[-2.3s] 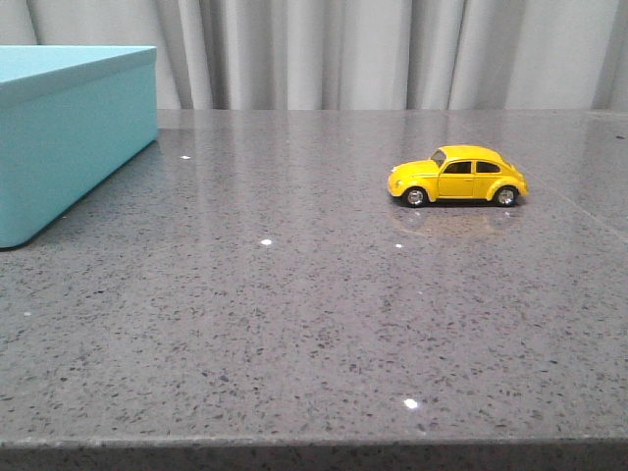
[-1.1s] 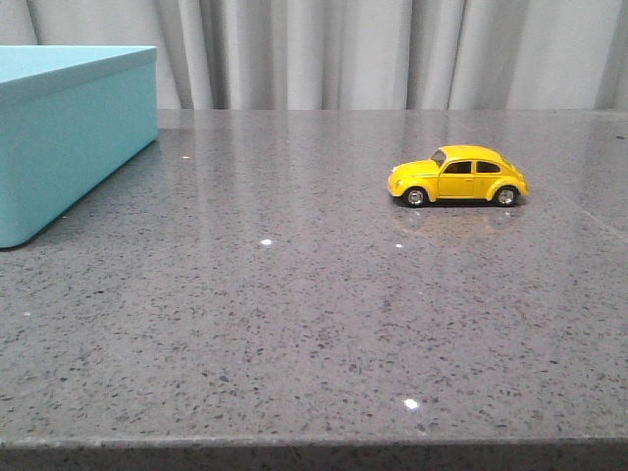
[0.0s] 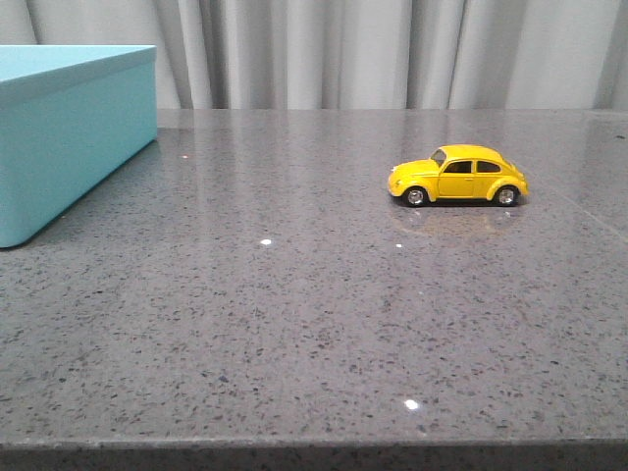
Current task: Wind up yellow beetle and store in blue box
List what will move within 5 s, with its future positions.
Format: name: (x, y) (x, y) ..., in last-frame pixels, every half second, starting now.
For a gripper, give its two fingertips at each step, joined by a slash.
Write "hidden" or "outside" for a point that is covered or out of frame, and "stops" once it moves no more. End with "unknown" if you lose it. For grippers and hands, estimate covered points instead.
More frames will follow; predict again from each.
yellow toy beetle car: (458, 177) (458, 177) (458, 177) (458, 177) (458, 177) (458, 177) (456, 177) (449, 177) (508, 175) (533, 174) (481, 174)
robot's right gripper: outside outside outside outside (515, 45)/(580, 55) (433, 81)/(495, 93) (409, 136)/(469, 145) (408, 152)/(467, 159) (462, 156)/(523, 157) (532, 152)/(596, 147) (537, 11)/(608, 13)

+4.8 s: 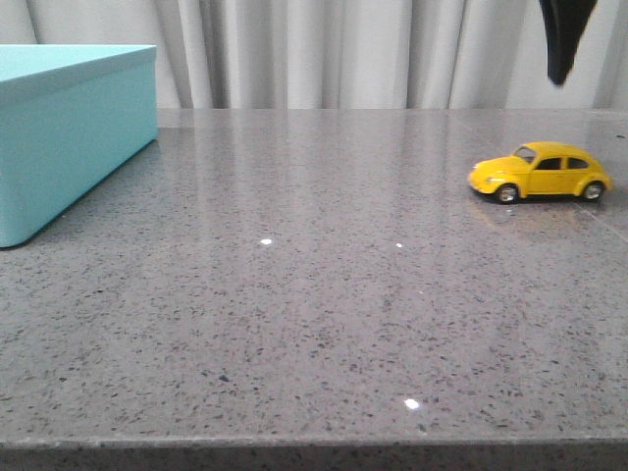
yellow toy beetle car: (540, 173) (394, 177) (277, 180) (229, 182) (227, 182) (227, 182) (227, 182) (227, 182) (227, 182) (229, 171) (232, 154)
robot's left gripper: outside outside outside outside outside outside (233, 71)/(250, 104) (238, 138)/(249, 177) (241, 153)/(251, 192) (242, 160)/(248, 183) (242, 41)/(254, 59)
robot's right gripper: (529, 67)/(596, 66) outside outside outside outside outside outside outside stops

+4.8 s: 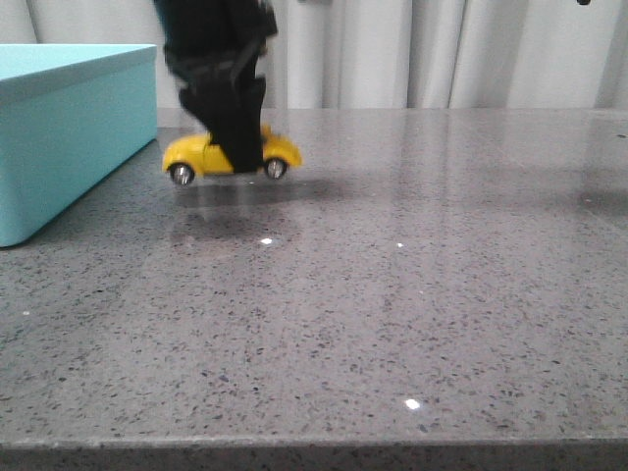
robot's left gripper: (247, 129)/(253, 150) outside outside outside/(13, 114) outside/(14, 141) outside/(17, 91) outside outside outside outside outside

